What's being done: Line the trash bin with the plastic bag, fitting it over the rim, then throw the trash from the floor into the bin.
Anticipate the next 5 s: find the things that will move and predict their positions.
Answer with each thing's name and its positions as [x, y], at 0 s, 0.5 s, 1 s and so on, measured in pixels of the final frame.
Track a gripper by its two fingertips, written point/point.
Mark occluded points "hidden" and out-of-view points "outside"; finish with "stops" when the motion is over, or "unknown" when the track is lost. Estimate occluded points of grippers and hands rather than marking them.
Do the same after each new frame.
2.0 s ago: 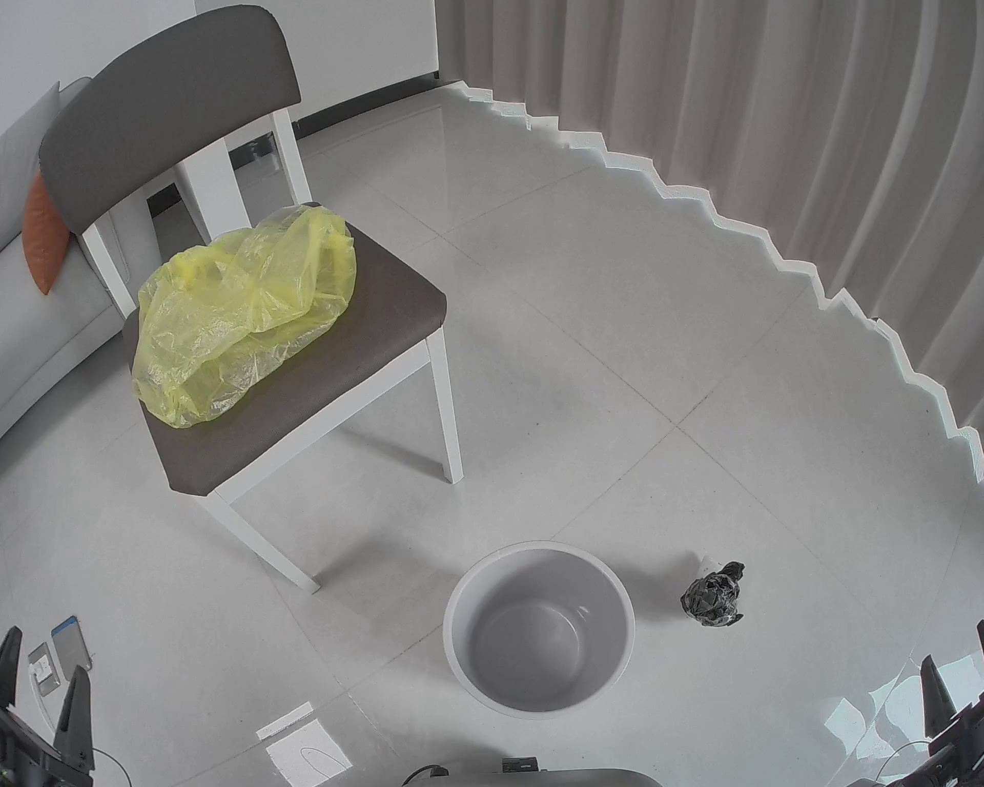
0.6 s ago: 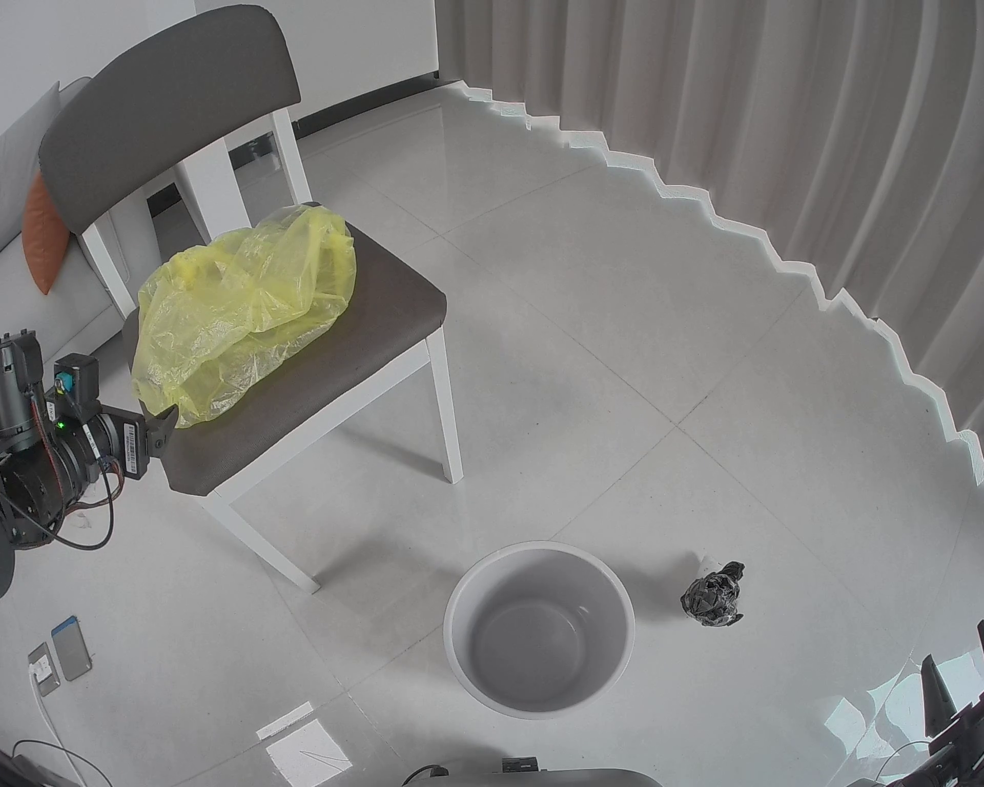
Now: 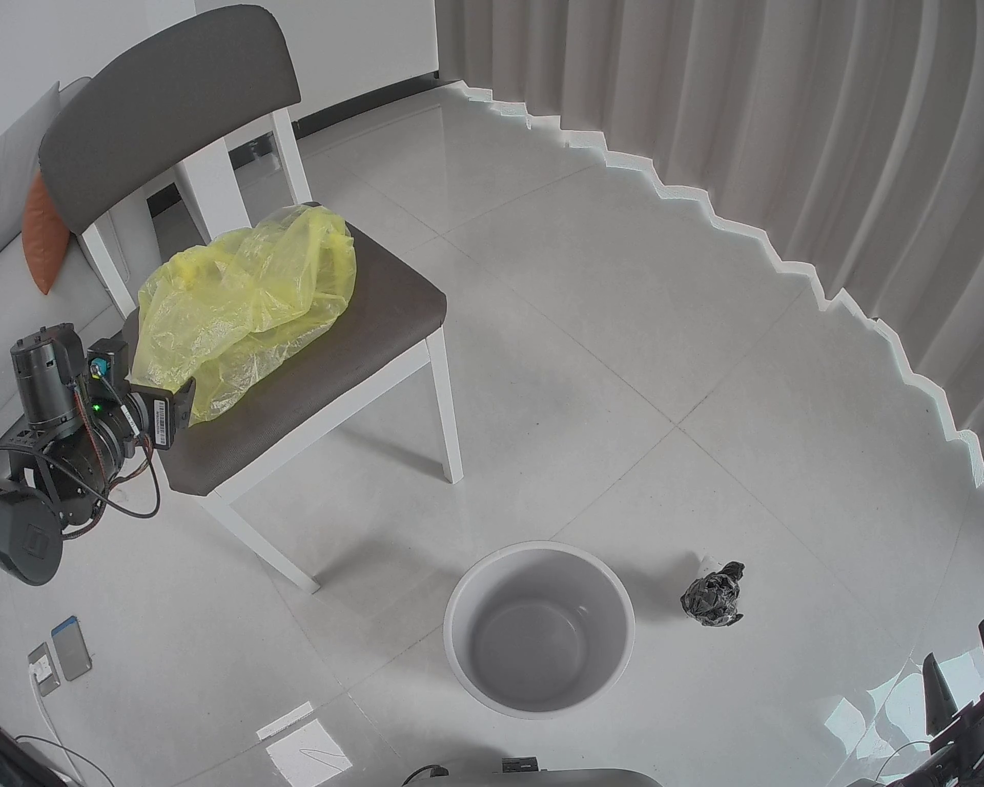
yellow plastic bag: [240, 310] [241, 310] [233, 314] [257, 304] [311, 288] [406, 303] [504, 325] [520, 313] [545, 332] stops
robot's left gripper: [117, 374]/[193, 389] [118, 385]/[192, 399] [145, 388]/[149, 389] [173, 332]/[178, 332] [263, 275]/[268, 277] [302, 214]/[307, 218] [349, 193]/[354, 199] [404, 170]/[409, 176] [432, 180]/[438, 187] [435, 152]/[440, 158] [430, 98]/[436, 104]
robot's right gripper: [933, 653]/[983, 623] [934, 653]/[983, 623] [934, 652]/[983, 622] outside outside [919, 358]/[952, 349] [859, 317]/[894, 328] [795, 319]/[838, 331] [733, 293]/[780, 305] [750, 385]/[793, 380] [707, 393]/[754, 382]

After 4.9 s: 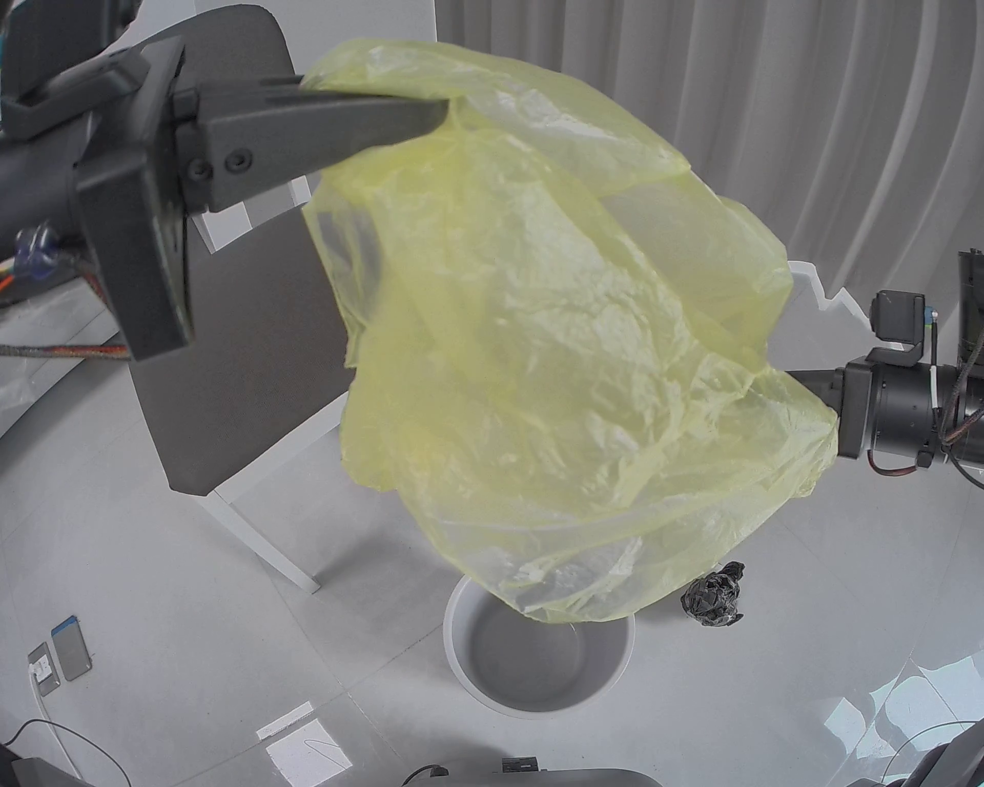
yellow plastic bag: [560, 335] [511, 320] [506, 318] [538, 296] [518, 298] [518, 300] [523, 292] [532, 295] [522, 404] [518, 512] [530, 595]
robot's left gripper: [433, 108]/[439, 114] [425, 64]/[431, 69] [402, 69]/[408, 73] outside outside outside outside outside [343, 179]/[347, 181] [329, 439]/[333, 443] [373, 540]/[378, 544]
robot's right gripper: [724, 388]/[769, 379] [644, 405]/[698, 392] [647, 421]/[696, 409] [680, 434]/[721, 417] [686, 433]/[725, 415] [667, 456]/[709, 433] [672, 460]/[684, 452] [681, 451]/[683, 450] [695, 450]/[698, 449] [693, 509]/[696, 507] [671, 575]/[674, 573]

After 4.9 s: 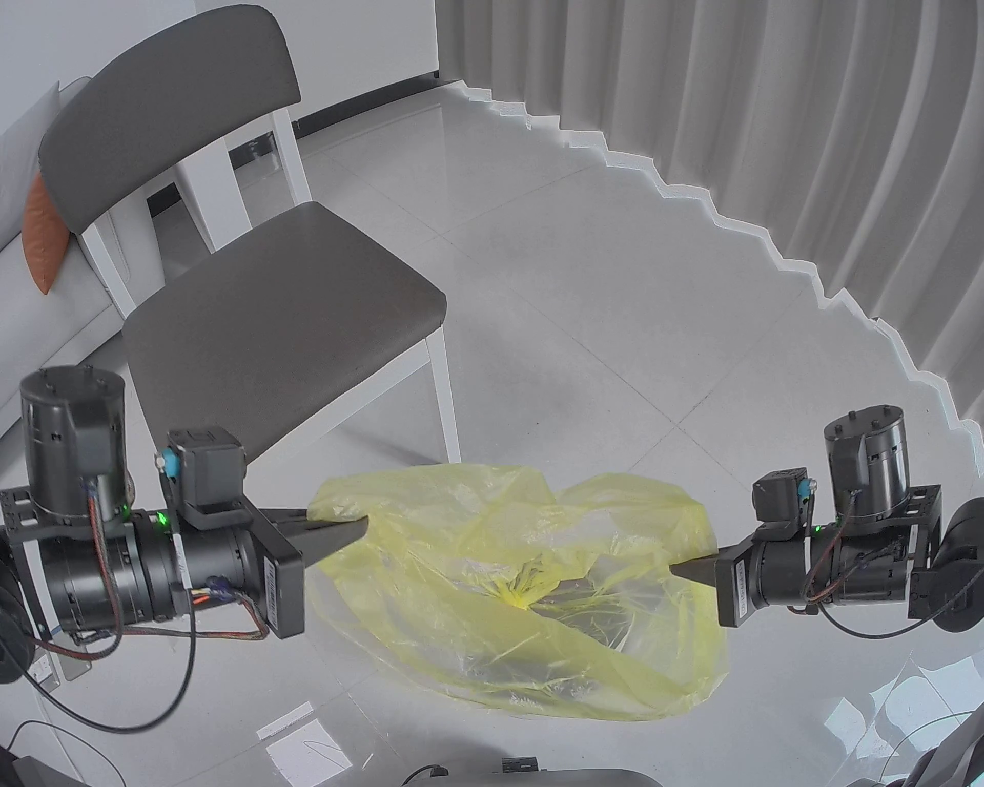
yellow plastic bag: [526, 589] [546, 619] [553, 631] [556, 649] [550, 677] [552, 661] [544, 632] [543, 627] [534, 615] stops
robot's left gripper: [361, 526]/[365, 529] [410, 578]/[414, 581] [442, 608]/[446, 610] [442, 631]/[446, 633] [418, 678]/[422, 680] [444, 639]/[447, 641] [430, 599]/[433, 601] [427, 609]/[431, 610] [418, 577]/[422, 579] [422, 572]/[426, 573] [407, 579]/[411, 579]
robot's right gripper: [673, 564]/[676, 562] [657, 589]/[660, 588] [658, 615]/[661, 614] [656, 618]/[659, 616] [666, 644]/[668, 642] [651, 628]/[653, 627] [639, 600]/[642, 599] [641, 591]/[643, 590] [636, 578]/[638, 576] [630, 588]/[632, 587] [638, 593]/[640, 592]

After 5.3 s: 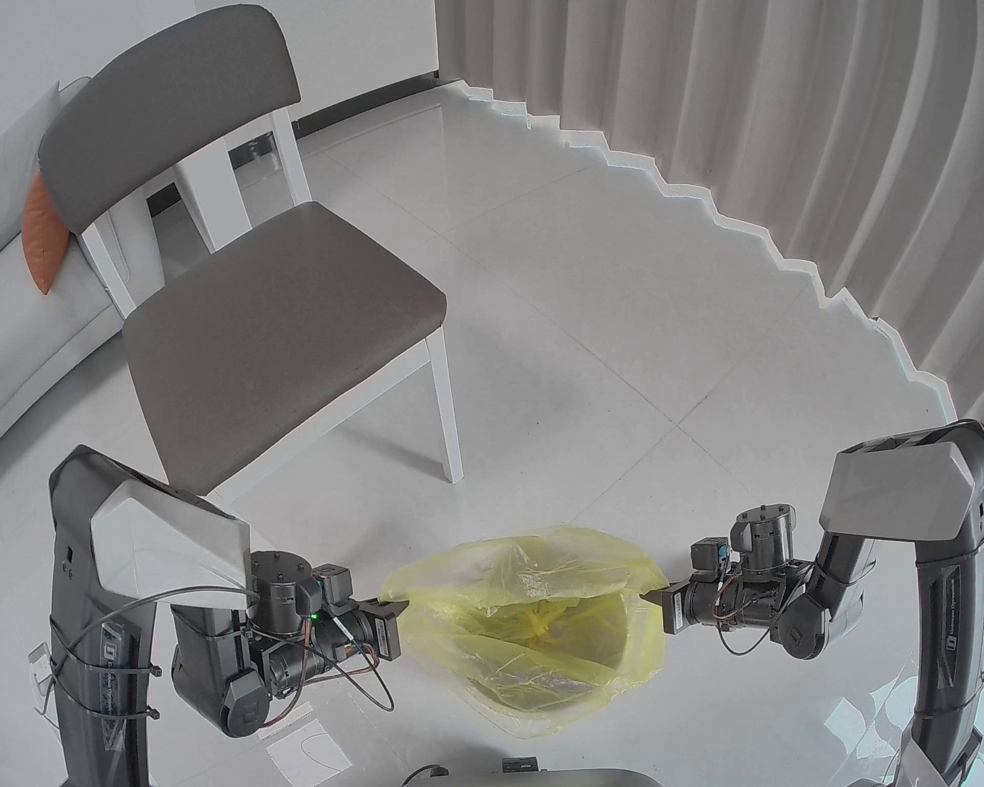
robot's left gripper: [405, 601]/[408, 602] [413, 627]/[417, 628] [420, 621]/[424, 622] [418, 645]/[422, 646] [391, 638]/[440, 653] [347, 618]/[414, 635] [363, 598]/[431, 614] [367, 597]/[435, 614] [359, 593]/[428, 609] stops
robot's right gripper: [641, 591]/[644, 590] [644, 589]/[647, 587] [643, 593]/[693, 570] [641, 592]/[692, 564] [627, 598]/[678, 565] [602, 602]/[652, 556] [589, 617]/[629, 546] [567, 601]/[598, 529] [555, 575]/[568, 542] [559, 539]/[560, 535] [559, 514]/[560, 511]

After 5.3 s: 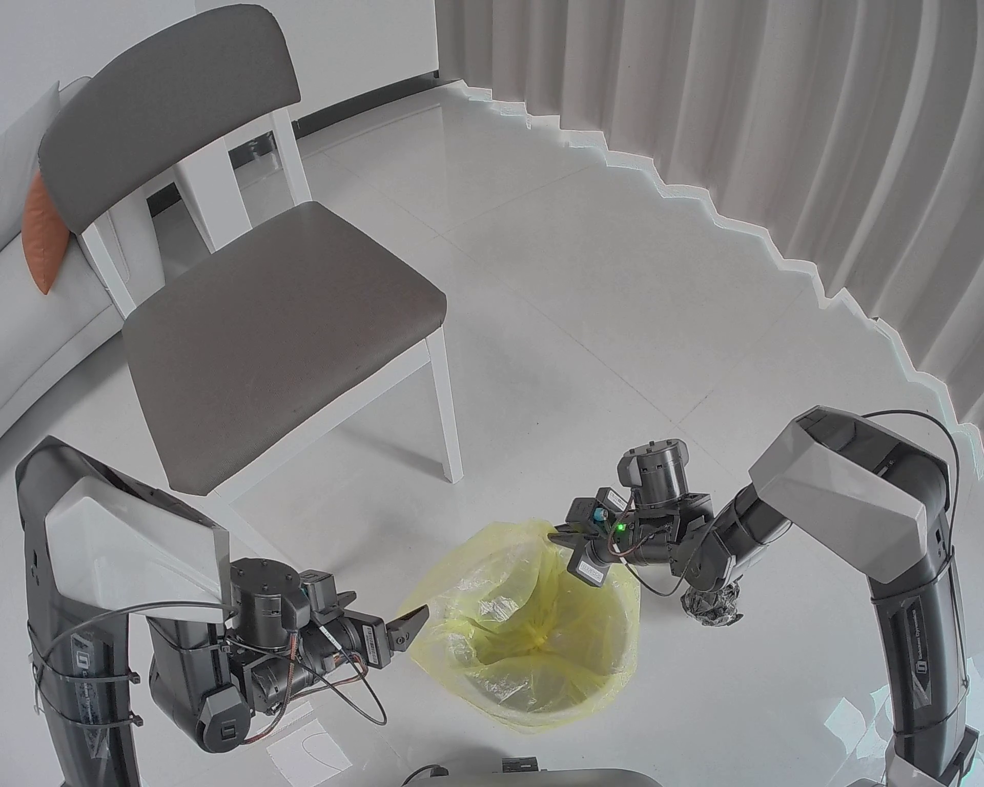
robot's left gripper: [357, 599]/[426, 615] [360, 600]/[428, 616] [366, 595]/[434, 612] [369, 582]/[435, 603] [361, 585]/[424, 607] [372, 586]/[433, 610] [347, 566]/[409, 585] [333, 573]/[396, 594] [350, 578]/[412, 605] [376, 596]/[437, 625] [376, 593]/[436, 619]
robot's right gripper: [552, 536]/[554, 533] [543, 549]/[563, 505] [597, 531]/[636, 474] [664, 525]/[712, 490] [661, 550]/[708, 514] [656, 579]/[701, 540] [641, 596]/[686, 556] [634, 593]/[678, 556] [624, 593]/[666, 558] [640, 593]/[681, 557] [659, 563]/[702, 526]

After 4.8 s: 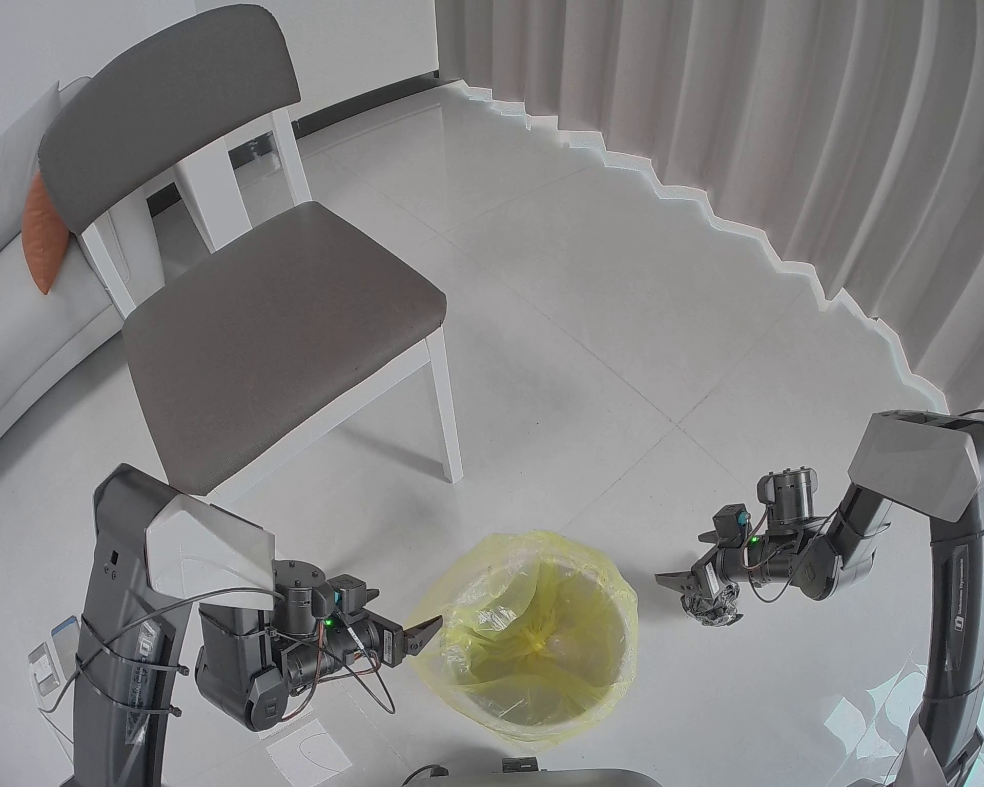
robot's left gripper: [381, 597]/[440, 624] [377, 593]/[437, 618] [383, 591]/[442, 615] [357, 591]/[417, 614] [359, 582]/[421, 605] [362, 597]/[422, 620] [358, 606]/[416, 631] [358, 603]/[415, 627] [354, 586]/[413, 609] [351, 572]/[411, 595] [351, 561]/[414, 585]
robot's right gripper: [657, 575]/[699, 539] [653, 554]/[696, 515] [616, 540]/[659, 496] [572, 527]/[614, 482] [552, 533]/[594, 490] [541, 544]/[582, 501] [543, 549]/[583, 509] [557, 552]/[596, 516] [592, 531]/[632, 496] [676, 545]/[717, 507] [691, 578]/[730, 541]

